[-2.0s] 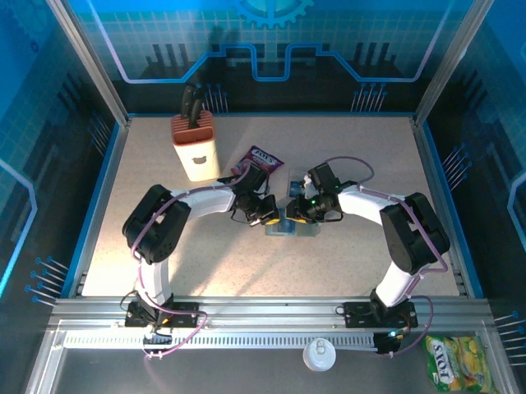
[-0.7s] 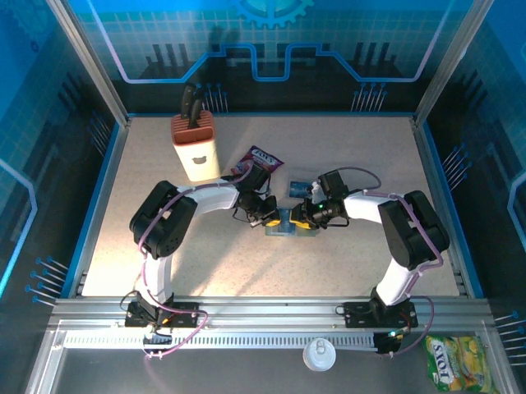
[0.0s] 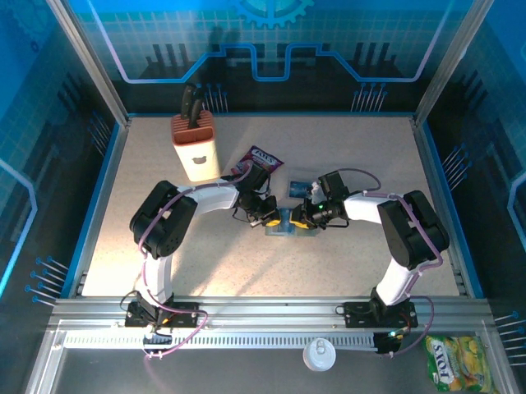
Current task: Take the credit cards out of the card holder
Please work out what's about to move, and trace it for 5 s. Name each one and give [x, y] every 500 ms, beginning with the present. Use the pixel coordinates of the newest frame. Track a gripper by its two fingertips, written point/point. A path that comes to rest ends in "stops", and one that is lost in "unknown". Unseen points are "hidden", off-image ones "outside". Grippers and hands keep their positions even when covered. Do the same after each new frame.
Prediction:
blue credit card: [285, 220] [288, 221] [296, 221] [299, 220] [299, 209] [303, 200] [301, 186] [303, 183] [305, 181] [304, 183] [304, 186]
robot's left gripper: [277, 223]/[277, 223] [277, 223]/[277, 223] [277, 223]/[277, 223] [277, 223]/[278, 223] [277, 223]/[277, 222] [274, 208]/[274, 207] [269, 209]/[269, 209] stops
robot's right gripper: [291, 220]/[294, 223] [294, 222]/[295, 223] [301, 222]/[302, 223] [303, 219]/[303, 220] [303, 209]/[303, 209] [306, 201]/[307, 200] [302, 187]/[302, 186] [304, 179]/[304, 178] [308, 181]/[308, 181] [308, 175]/[308, 175] [309, 184]/[309, 183]

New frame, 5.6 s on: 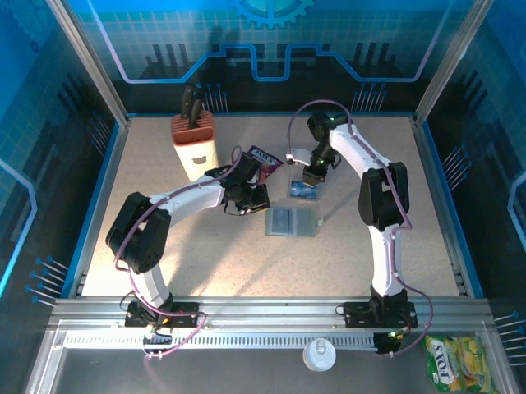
robot's left gripper: [266, 208]/[267, 207] [266, 210]/[269, 209] [264, 216]/[270, 213] [267, 217]/[277, 212] [264, 214]/[274, 208] [267, 217]/[271, 214] [267, 218]/[268, 218] stops
robot's right gripper: [307, 184]/[307, 182] [295, 185]/[297, 182] [281, 201]/[285, 200] [285, 221]/[290, 223] [284, 210]/[290, 212] [285, 208]/[290, 211] [282, 208]/[288, 210] [282, 208]/[287, 211] [279, 212]/[284, 215] [277, 217]/[283, 219] [278, 220]/[284, 222]

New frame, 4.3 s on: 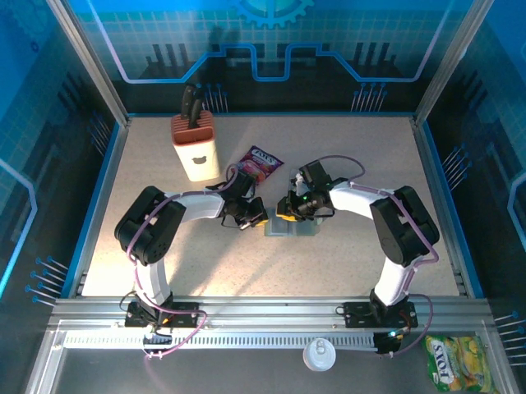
robot's left gripper: [265, 221]/[266, 221] [265, 221]/[266, 221] [265, 221]/[266, 221] [265, 221]/[265, 221] [264, 221]/[265, 221] [265, 217]/[268, 216] [275, 222]/[280, 219] [275, 222]/[281, 218] [276, 222]/[282, 218] [280, 218]/[284, 215] [291, 211]/[296, 207]
robot's right gripper: [277, 214]/[283, 217] [277, 219]/[283, 222] [280, 219]/[286, 222] [283, 218]/[289, 221] [284, 220]/[290, 222] [285, 220]/[290, 223] [285, 221]/[290, 223] [286, 220]/[290, 223] [286, 219]/[291, 222] [287, 218]/[291, 222] [299, 204]/[303, 208]

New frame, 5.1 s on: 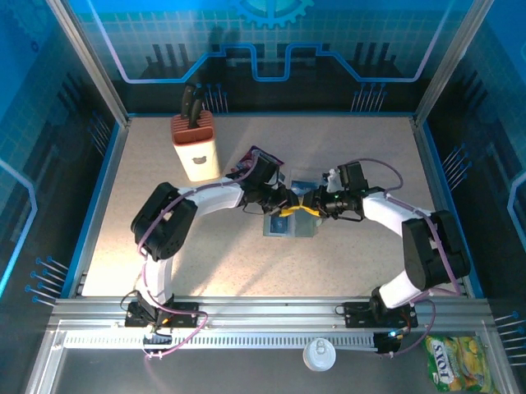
robot's left gripper: [293, 212]/[298, 208] [297, 219]/[303, 216] [284, 216]/[297, 212] [264, 203]/[287, 197] [261, 195]/[281, 188] [267, 206]/[280, 199] [267, 218]/[274, 214] [271, 220]/[271, 220] stops
robot's right gripper: [301, 205]/[305, 208] [307, 209]/[311, 212] [305, 210]/[310, 214] [299, 210]/[305, 213] [296, 203]/[311, 209] [293, 207]/[307, 213] [287, 210]/[301, 216] [282, 209]/[295, 215] [277, 213]/[288, 218] [277, 216]/[287, 221] [278, 217]/[287, 222]

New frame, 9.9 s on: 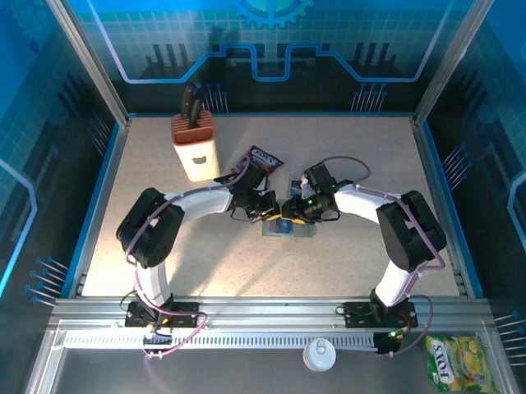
blue credit card: [284, 221] [284, 221] [284, 221] [283, 221] [282, 220] [284, 220] [290, 218] [296, 214] [302, 204] [306, 192] [310, 180]
robot's left gripper: [278, 215]/[278, 215] [275, 223]/[275, 223] [273, 222]/[273, 222] [273, 222]/[273, 222] [272, 222]/[273, 222] [272, 222]/[272, 222] [272, 222]/[272, 222] [271, 218]/[271, 218] [258, 196]/[259, 196] [254, 201]/[254, 201] [254, 203]/[254, 203]
robot's right gripper: [283, 217]/[293, 220] [285, 219]/[294, 222] [286, 220]/[295, 223] [285, 219]/[293, 223] [284, 218]/[289, 221] [288, 221]/[288, 221] [295, 218]/[295, 219] [302, 214]/[302, 214] [309, 205]/[309, 205] [314, 182]/[314, 182] [314, 179]/[314, 178]

